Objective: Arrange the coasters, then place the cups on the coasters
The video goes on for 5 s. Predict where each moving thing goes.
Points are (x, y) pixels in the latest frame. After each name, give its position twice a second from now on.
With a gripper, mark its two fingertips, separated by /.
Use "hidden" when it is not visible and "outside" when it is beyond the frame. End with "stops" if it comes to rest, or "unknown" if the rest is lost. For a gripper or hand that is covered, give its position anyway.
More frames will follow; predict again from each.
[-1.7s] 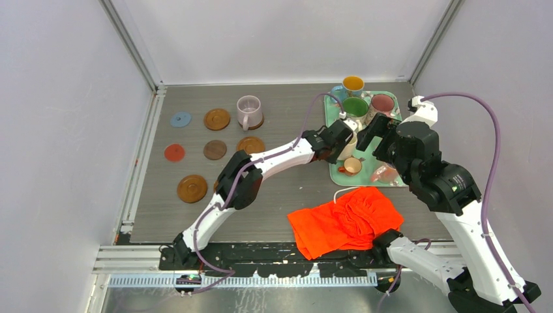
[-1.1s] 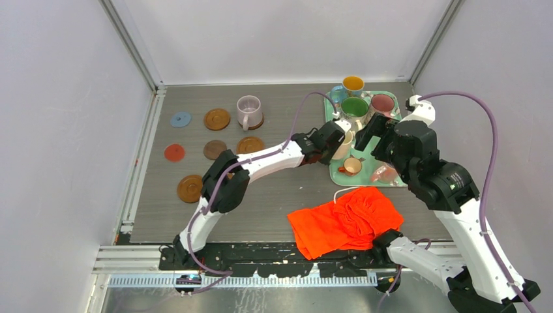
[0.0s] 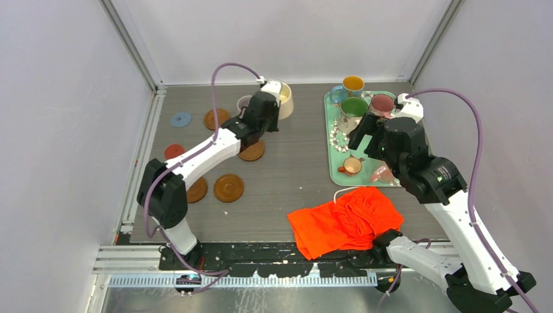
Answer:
cream mug: (281, 101) (252, 95) (223, 88) (216, 101) (217, 108) (216, 112) stops
robot's left gripper: (273, 117)/(276, 118) (245, 109)/(248, 109) (221, 105)/(224, 104) (214, 114)/(217, 113) (215, 118)/(218, 118) (214, 121)/(217, 121) (216, 125)/(219, 124) (216, 125)/(219, 124) (213, 127)/(224, 123) (207, 117)/(229, 110) (230, 110)/(253, 106)

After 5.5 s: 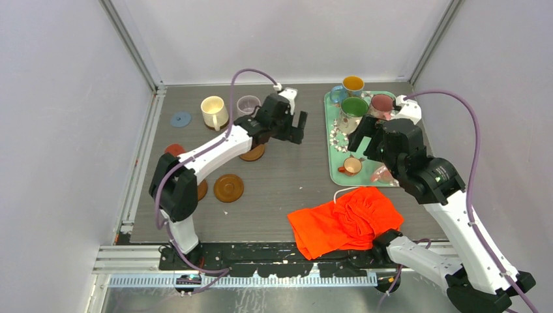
small orange cup: (352, 166) (352, 166) (352, 166) (352, 166) (352, 166) (352, 166) (352, 165) (350, 161) (346, 158) (329, 141) (294, 118)
robot's left gripper: (279, 128)/(302, 135) (314, 149)/(329, 163) (336, 159)/(343, 177) (338, 163)/(343, 175) (342, 168)/(344, 175) (342, 172)/(343, 175) (343, 171)/(344, 173) (341, 169)/(343, 171) (335, 167)/(337, 168) (320, 152)/(322, 154) (287, 130)/(289, 131)
robot's right gripper: (352, 136)/(380, 144) (357, 135)/(386, 144) (363, 134)/(392, 144) (369, 135)/(398, 145) (371, 135)/(399, 146) (371, 136)/(400, 147) (371, 137)/(400, 148) (371, 137)/(400, 148) (371, 137)/(400, 147) (365, 136)/(394, 146) (355, 137)/(383, 144)

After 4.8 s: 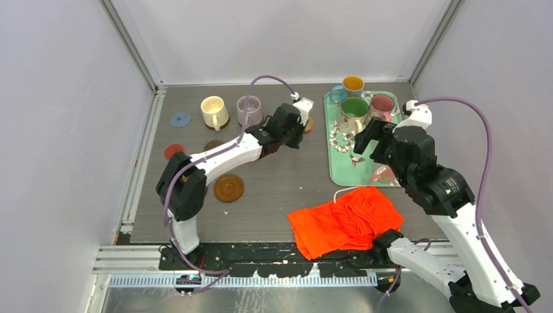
small orange cup: (307, 125) (266, 104) hidden hidden hidden hidden hidden hidden hidden hidden hidden
robot's left gripper: (299, 136)/(301, 137) (261, 118)/(264, 118) (221, 101)/(223, 101) (195, 104)/(197, 104) (183, 111)/(184, 110) (181, 119)/(183, 118) (183, 122)/(185, 121) stops
robot's right gripper: (358, 136)/(386, 144) (352, 140)/(380, 145) (350, 142)/(379, 145) (348, 143)/(378, 145) (345, 143)/(374, 145) (341, 144)/(371, 145) stops

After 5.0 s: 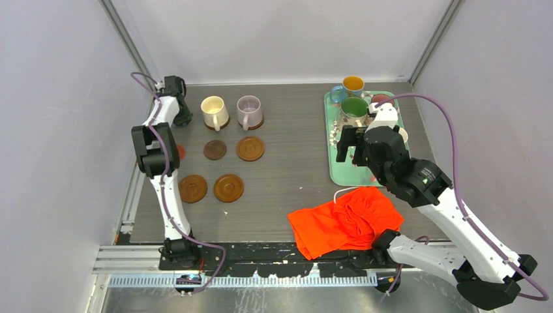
robot's left gripper: (184, 125)/(186, 124) (179, 131)/(191, 125) (170, 124)/(191, 114) (187, 124)/(209, 115) (228, 139)/(251, 136) (253, 163)/(276, 165) (259, 165)/(281, 168) stops
robot's right gripper: (340, 145)/(370, 145) (340, 145)/(370, 145) (340, 145)/(370, 145) (339, 145)/(369, 145) (338, 146)/(367, 148) (351, 149)/(378, 161) (374, 161)/(392, 181) (369, 162)/(383, 179) (372, 169)/(378, 176) (370, 174)/(378, 183) (372, 175)/(375, 179)

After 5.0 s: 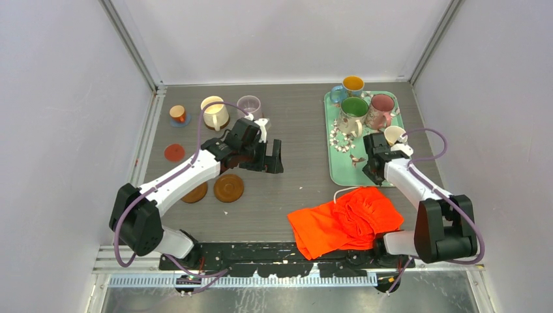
pale pink mug: hidden hidden hidden (329, 141) (290, 130) (257, 133) (249, 137) stops
robot's left gripper: (261, 167)/(283, 170) (261, 167)/(283, 170) (257, 164)/(280, 167) (237, 153)/(262, 154) (218, 143)/(244, 142) (210, 145)/(237, 144) (207, 147)/(235, 146) (206, 147)/(234, 146) (206, 147)/(234, 146) (206, 147)/(234, 146) (210, 146)/(238, 146)
robot's right gripper: (372, 175)/(375, 179) (362, 175)/(366, 178) (347, 167)/(352, 169) (327, 154)/(332, 155) (289, 148)/(294, 148) (261, 149)/(266, 148) (254, 153)/(259, 152) (253, 156)/(258, 154) (254, 157)/(259, 155) (249, 157)/(261, 152) (247, 146)/(271, 139)

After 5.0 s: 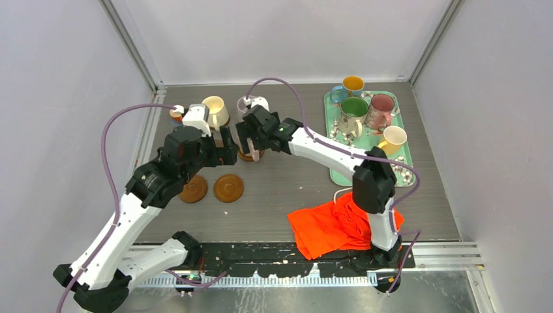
floral mug with green interior: (353, 115) (353, 115) (353, 115) (353, 115) (353, 115) (354, 115) (352, 122) (346, 134) (346, 143) stops
robot's left gripper: (210, 146)/(238, 146) (228, 146)/(254, 147) (239, 147)/(265, 150) (239, 147)/(265, 150) (239, 147)/(264, 150) (240, 148)/(265, 150) (243, 148)/(268, 151) (251, 151)/(275, 153) (260, 154)/(284, 157) (261, 154)/(285, 159) (269, 160)/(293, 165)
robot's right gripper: (247, 146)/(270, 139) (288, 137)/(314, 136) (338, 130)/(363, 138) (349, 120)/(371, 128) (349, 126)/(364, 130) (352, 128)/(355, 129) (349, 132)/(352, 133) (341, 148)/(344, 149) (342, 156)/(346, 157) (342, 152)/(346, 154) (339, 141)/(357, 151)

